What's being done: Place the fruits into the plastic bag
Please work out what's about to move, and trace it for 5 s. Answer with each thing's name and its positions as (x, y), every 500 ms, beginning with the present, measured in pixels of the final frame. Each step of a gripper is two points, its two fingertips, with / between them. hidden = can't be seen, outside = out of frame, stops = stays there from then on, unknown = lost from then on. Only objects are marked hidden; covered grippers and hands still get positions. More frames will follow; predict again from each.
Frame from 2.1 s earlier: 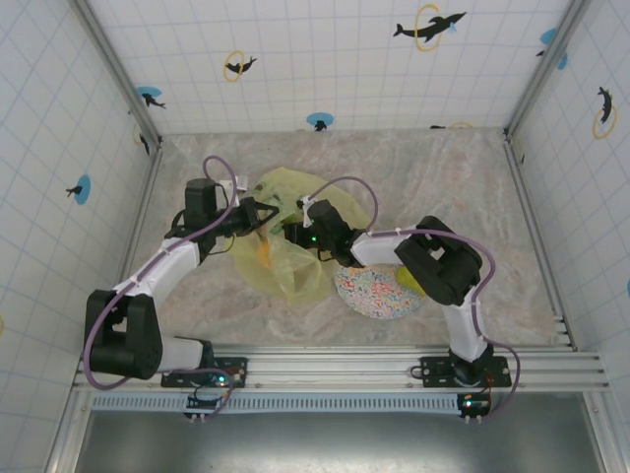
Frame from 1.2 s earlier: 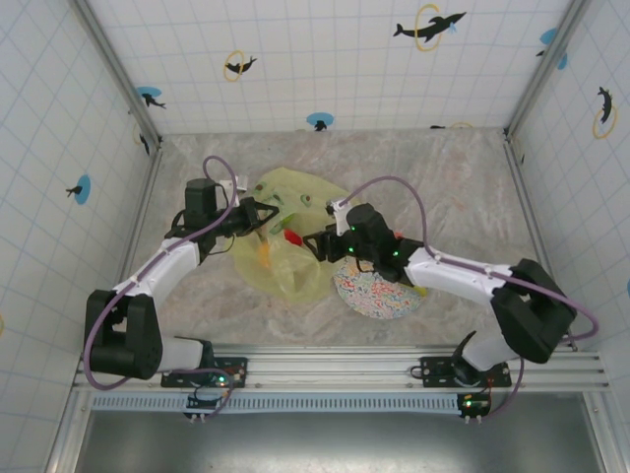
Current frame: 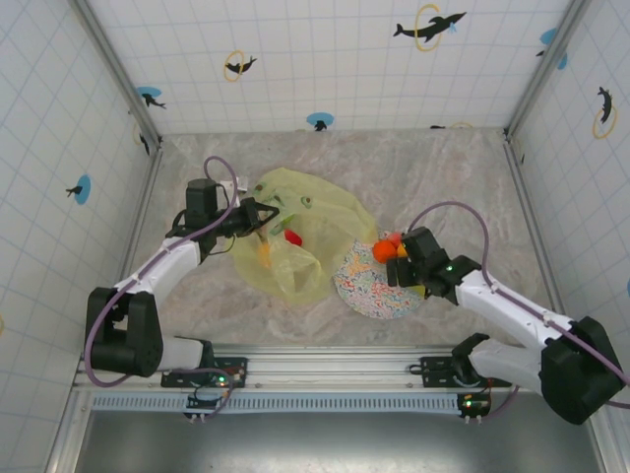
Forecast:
green pear: (411, 280) hidden hidden hidden (412, 282) hidden (339, 242) (307, 231) (304, 218) hidden (305, 220)
robot's right gripper: (390, 268)/(425, 263) (386, 281)/(420, 274) (388, 283)/(417, 271) (389, 286)/(413, 271) (393, 290)/(411, 275) (383, 281)/(401, 268) (324, 248)/(340, 238) (295, 238)/(311, 231) (292, 214)/(310, 212) (285, 209)/(311, 208) (295, 220)/(321, 212)

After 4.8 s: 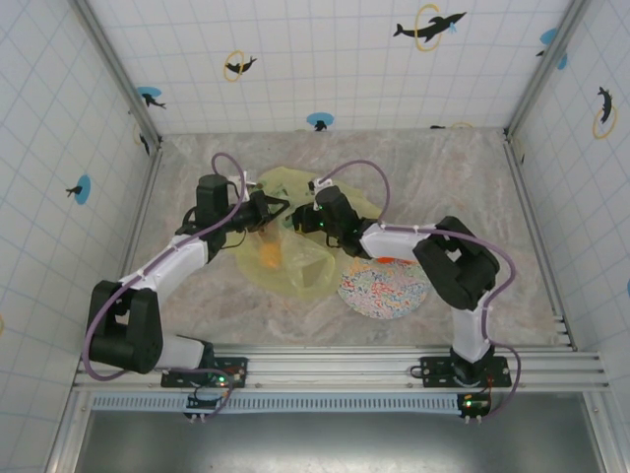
red-orange tangerine: (385, 252) hidden (385, 252) (385, 252) hidden hidden hidden (337, 235) (309, 241) (298, 228) (281, 220)
robot's right gripper: (287, 209)/(314, 205) (313, 239)/(339, 225) (357, 235)/(388, 223) (365, 247)/(394, 235) (368, 255)/(393, 243) (369, 259)/(388, 249) (371, 251)/(389, 244) (329, 238)/(343, 231) (295, 253)/(307, 247) (284, 233)/(296, 232) (270, 224)/(285, 227)

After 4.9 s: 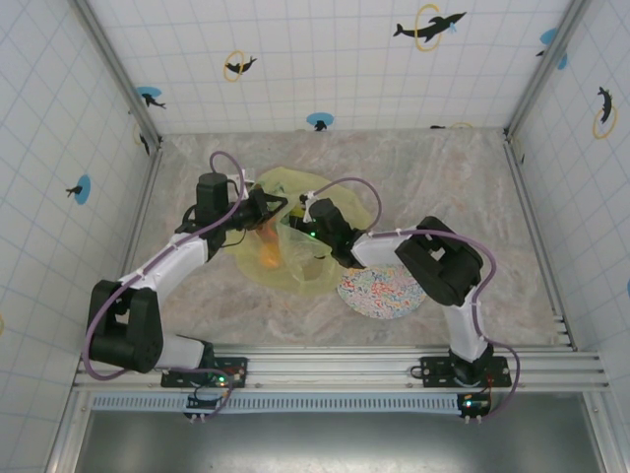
robot's right gripper: (273, 225)/(285, 227) (270, 225)/(287, 228) (294, 225)/(314, 225) (327, 225)/(350, 219) (376, 224)/(404, 218) (377, 228)/(400, 219) (383, 235)/(404, 227) (386, 237)/(403, 231) (387, 237)/(403, 232) (387, 238)/(401, 233) (384, 239)/(396, 235)

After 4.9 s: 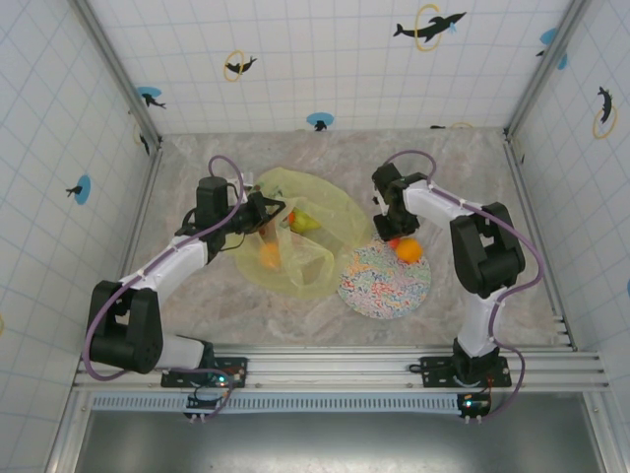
pink peach: (393, 239) (371, 243) (350, 247) (361, 244) (343, 245) (312, 234) hidden (266, 234) stops
robot's right gripper: (385, 238)/(397, 234) (373, 232)/(384, 229) (334, 233)/(343, 230) (353, 244)/(362, 240) (335, 243)/(345, 239) (300, 242)/(310, 239) (282, 219)/(292, 219) (274, 224)/(287, 226) (306, 221)/(320, 220) (378, 221)/(411, 218) (389, 237)/(423, 243)

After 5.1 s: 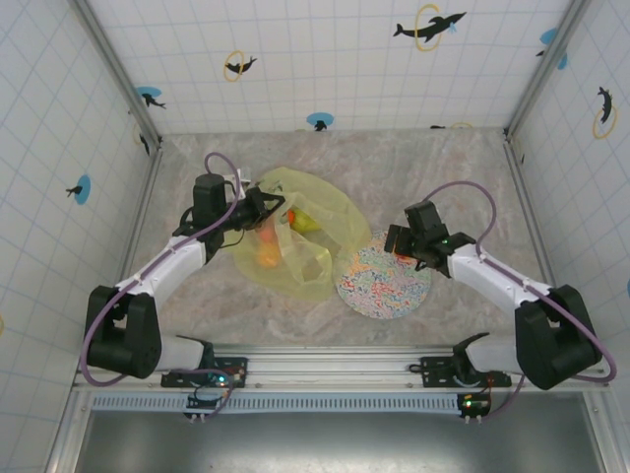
orange: (405, 249) (405, 249) (405, 249) (366, 228) (310, 238) (308, 237) (308, 240) (318, 253) stops
robot's right gripper: (389, 237)/(422, 245) (389, 241)/(416, 249) (392, 240)/(411, 246) (355, 227)/(375, 225) (302, 242)/(317, 234) (300, 242)/(316, 235) (297, 240)/(315, 235) (300, 238)/(322, 233) (301, 226)/(322, 218) (335, 233)/(358, 219) (346, 254)/(360, 241)

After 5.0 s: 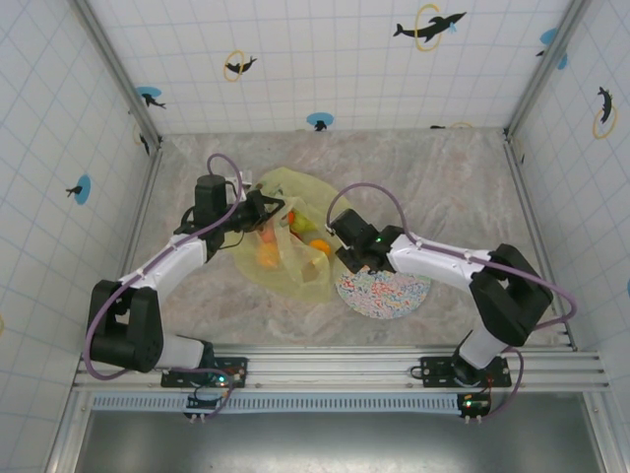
yellow-green plastic bag: (299, 234) (299, 234) (299, 235) (297, 235) (296, 235) (295, 235) (295, 235) (294, 235) (294, 227) (293, 209) (301, 191)
red-orange tangerine: (285, 217) (285, 217) (285, 217) (285, 217) hidden (281, 219) (281, 219) (281, 219) (285, 214) (279, 211) (312, 213)
pink peach: (267, 234) (267, 234) (268, 234) (268, 235) hidden hidden hidden hidden hidden hidden (309, 227)
orange: (319, 250) (318, 250) (318, 250) (319, 250) (319, 250) hidden hidden hidden hidden (306, 232) (328, 220)
yellow-orange fruit: (268, 254) (268, 254) (268, 254) (269, 255) (269, 256) hidden hidden hidden hidden (271, 246) (295, 232)
robot's left gripper: (283, 203)/(283, 203) (283, 204)/(283, 204) (282, 207)/(283, 206) (249, 203)/(269, 197) (288, 210)/(311, 227) (313, 251)/(326, 279) (310, 244)/(321, 270) (308, 247)/(313, 264) (312, 233)/(312, 233) (275, 171)/(275, 171) (227, 144)/(227, 144)
robot's right gripper: (346, 254)/(360, 241) (343, 254)/(351, 245) (349, 242)/(349, 242) (345, 229)/(345, 229) (346, 225)/(346, 225) (347, 226)/(347, 226) (351, 232)/(351, 232) (349, 231)/(349, 231) (349, 220)/(349, 220) (347, 162)/(347, 162) (350, 120)/(350, 120)

